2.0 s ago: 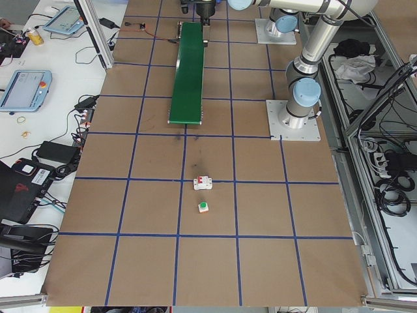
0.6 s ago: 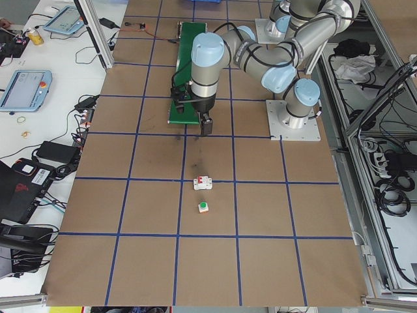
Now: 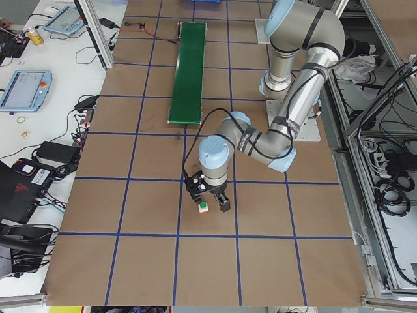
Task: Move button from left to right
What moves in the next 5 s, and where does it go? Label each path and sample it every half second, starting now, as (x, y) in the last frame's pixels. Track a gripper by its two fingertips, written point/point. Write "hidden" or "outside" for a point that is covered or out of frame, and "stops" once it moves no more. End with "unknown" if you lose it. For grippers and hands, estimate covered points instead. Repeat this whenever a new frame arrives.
white push button with green cap: (203, 207) (203, 207) (203, 207) (203, 207) (203, 207) (203, 207) (203, 207) (203, 208) (203, 209) (199, 194) (191, 162)
robot gripper: (225, 210)/(210, 198) (224, 214)/(208, 201) (222, 219)/(206, 205) (214, 221)/(204, 205) (210, 221)/(202, 204) (208, 220)/(202, 203) (207, 219)/(201, 203) (207, 218)/(202, 205) (207, 217)/(202, 207) (203, 202)/(197, 193) (195, 166)/(188, 159)

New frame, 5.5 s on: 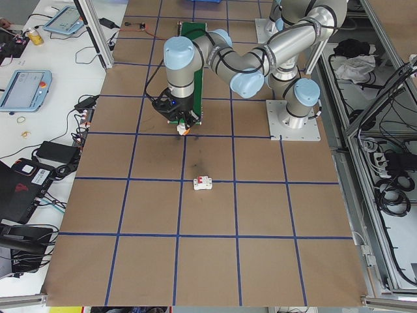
white push button with green cap: (183, 129) (185, 114) (188, 100) (188, 105) (188, 109) (187, 109) hidden hidden hidden (189, 75) (190, 67)
robot gripper: (188, 130)/(179, 126) (190, 114)/(181, 112) (192, 100)/(183, 99) (193, 105)/(183, 104) (193, 108)/(183, 108) (192, 109)/(182, 109) (192, 108)/(181, 105) (193, 104)/(180, 100) (190, 86)/(178, 79) (183, 55)/(176, 45) (185, 45)/(184, 39)

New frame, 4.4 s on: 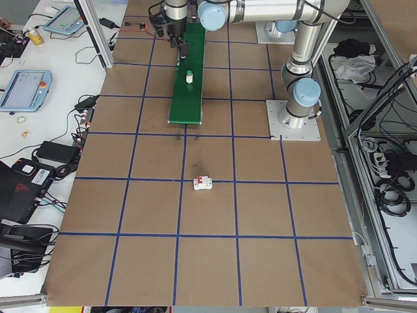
white push button with green cap: (189, 77) (190, 69) (191, 61) (192, 53) (192, 46) (193, 40) hidden hidden hidden hidden hidden
robot gripper: (183, 57)/(175, 47) (184, 47)/(182, 40) (186, 38)/(190, 33) (187, 34)/(193, 29) (187, 34)/(193, 27) (188, 34)/(192, 25) (187, 34)/(191, 24) (187, 34)/(190, 24) (187, 33)/(189, 22) (187, 31)/(189, 21) (188, 29)/(189, 20)

